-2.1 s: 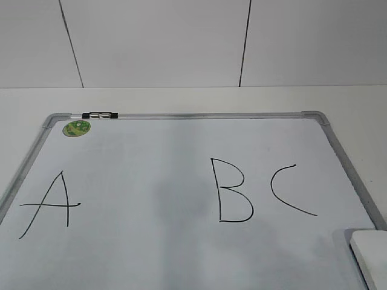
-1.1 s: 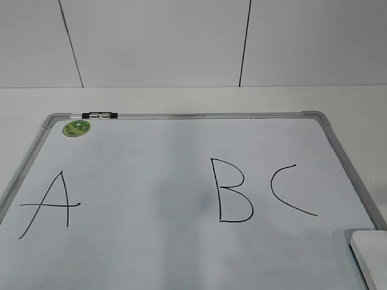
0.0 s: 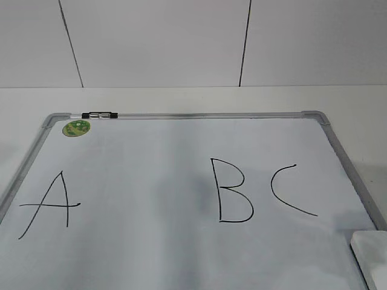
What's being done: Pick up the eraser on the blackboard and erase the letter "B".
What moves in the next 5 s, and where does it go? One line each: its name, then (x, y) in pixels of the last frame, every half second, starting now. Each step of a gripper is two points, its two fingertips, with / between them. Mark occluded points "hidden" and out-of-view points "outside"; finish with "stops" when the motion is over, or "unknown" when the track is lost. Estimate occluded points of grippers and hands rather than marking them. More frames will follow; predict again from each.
robot's left gripper: outside outside (10, 159)/(24, 159) (26, 170)/(39, 170) (30, 177)/(43, 177) (38, 177)/(40, 177) stops
robot's right gripper: outside outside outside outside outside outside outside (379, 276)/outside (372, 271)/outside (384, 243)/outside outside

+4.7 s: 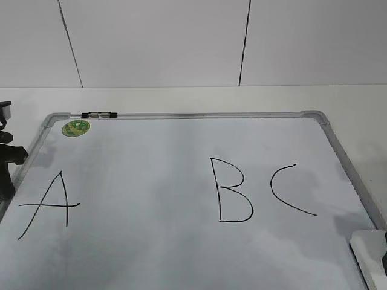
white board eraser: (383, 271) (383, 271) (383, 271) (383, 271) (383, 271) (383, 271) (383, 271) (384, 267) (378, 239) (345, 192) (256, 184)
robot's right gripper: outside outside outside (383, 277)/outside (368, 278)/outside outside outside outside (379, 265)/outside (329, 201)/(368, 194) (239, 190)/(272, 177)

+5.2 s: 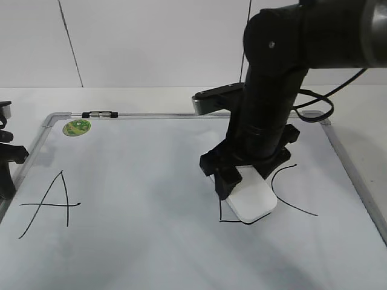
white board eraser: (241, 187) (222, 202) (221, 202) (230, 190) (230, 182) (202, 184) (211, 165) (236, 153) (199, 167) (209, 161) (224, 153)
robot's right gripper: (223, 194)/(253, 180) (203, 213)/(232, 198) (204, 213)/(233, 198) (222, 193)/(252, 184) (222, 191)/(250, 181) (174, 198)/(203, 183) (196, 172)/(224, 164) (227, 155)/(254, 151) (190, 168)/(217, 159) (168, 180)/(196, 170) (216, 153)/(243, 149)

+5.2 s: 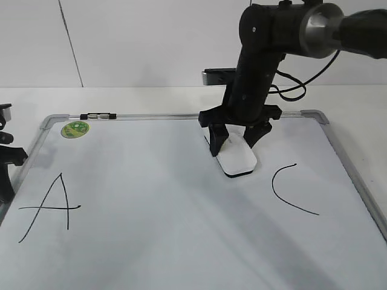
white board eraser: (230, 150) (246, 111) (316, 117) (386, 180) (372, 177) (358, 174) (356, 176) (353, 182) (349, 187) stops
robot's left gripper: (38, 181)/(39, 181) (38, 181)/(39, 181) (38, 181)/(39, 181) (37, 182)/(39, 182) (37, 183)/(39, 183) (38, 183)/(39, 183) (38, 183)/(39, 183) (38, 183)/(39, 183) (38, 183)/(40, 183) (38, 183)/(40, 183) (31, 186)/(46, 185)
robot's right gripper: (217, 152)/(244, 148) (229, 112)/(257, 108) (297, 117)/(331, 113) (376, 181)/outside (344, 181)/(379, 180) (342, 177)/(375, 177) (339, 179)/(372, 180) (336, 185)/(368, 186) (333, 185)/(372, 187) (334, 145)/(372, 147) (361, 99)/outside

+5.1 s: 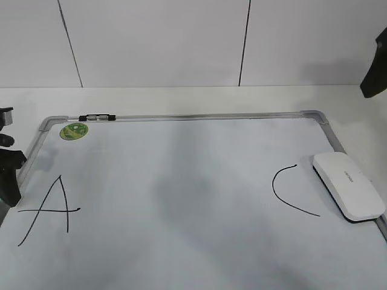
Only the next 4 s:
robot's left gripper: (28, 186)/(48, 184) outside/(22, 174) outside outside outside stops
robot's right gripper: (367, 92)/outside outside outside outside stops

